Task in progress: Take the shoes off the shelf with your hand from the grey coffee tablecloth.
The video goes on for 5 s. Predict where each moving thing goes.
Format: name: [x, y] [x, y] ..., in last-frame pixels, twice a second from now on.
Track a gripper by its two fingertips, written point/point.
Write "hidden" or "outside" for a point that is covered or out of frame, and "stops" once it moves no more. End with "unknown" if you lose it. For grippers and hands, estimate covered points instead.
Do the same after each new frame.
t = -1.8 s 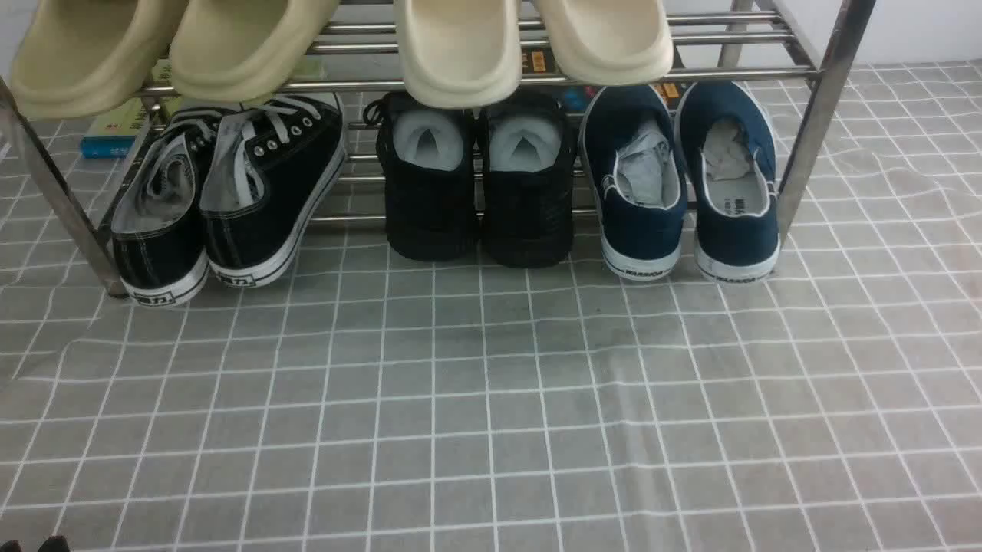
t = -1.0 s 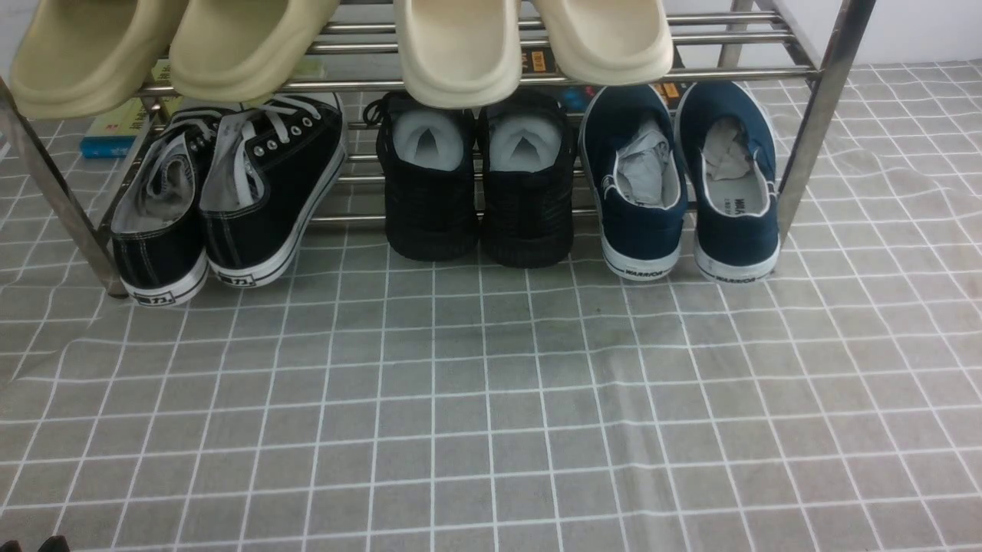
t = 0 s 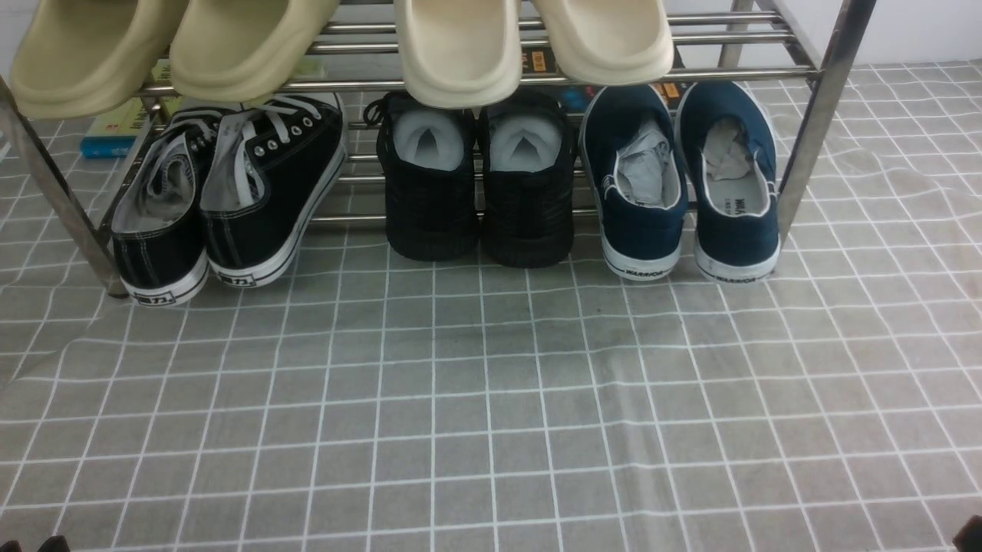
navy slip-on shoe: [634, 181] [634, 181] [634, 181] [634, 181] [634, 181] [634, 181] [648, 188] [666, 245] [679, 316] [664, 373] [641, 379]
robot's right gripper: [980, 544]/outside outside [926, 371]/[933, 370] [670, 278]/[712, 255] [613, 221]/[650, 192] [616, 237]/[642, 210] [651, 231]/[656, 225] [647, 250]/[652, 244] [670, 395]/[676, 387] [664, 433]/[669, 424] [630, 448]/[635, 440]

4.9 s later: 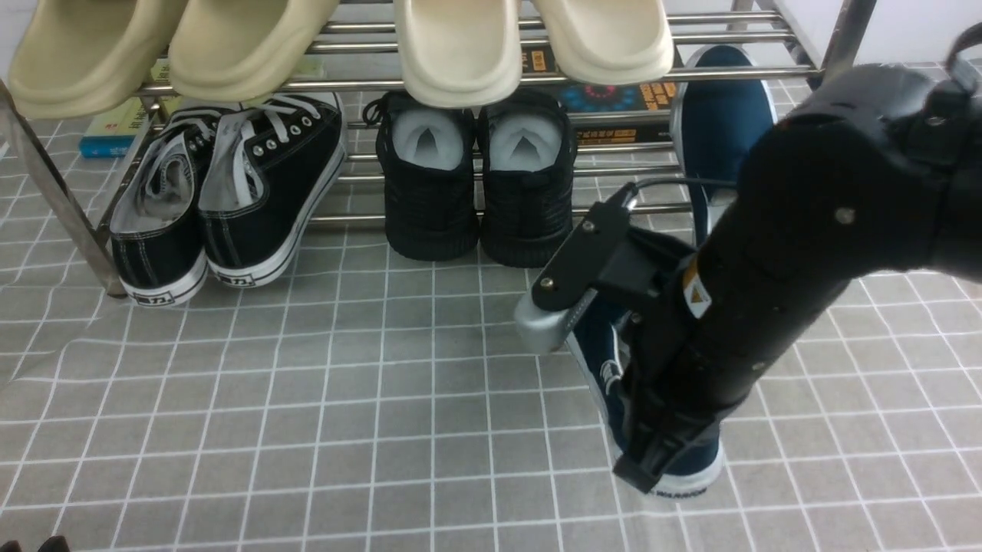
navy slip-on shoe: [643, 376] [634, 393] [624, 410] [617, 423] stops
navy slip-on shoe: [726, 186] [726, 186] [726, 186] [726, 186] [740, 214] [780, 313] [792, 388] [756, 402] [743, 412] stops
robot's right gripper: [638, 434]/[642, 425] [608, 469]/[623, 446] [677, 347]/[728, 310] [673, 305]/[723, 280] [707, 303]/[711, 300] [792, 368]/[797, 367] [785, 468]/[790, 467] [750, 489]/[756, 487] [721, 462]/[756, 448] [893, 344]/[902, 339] outside

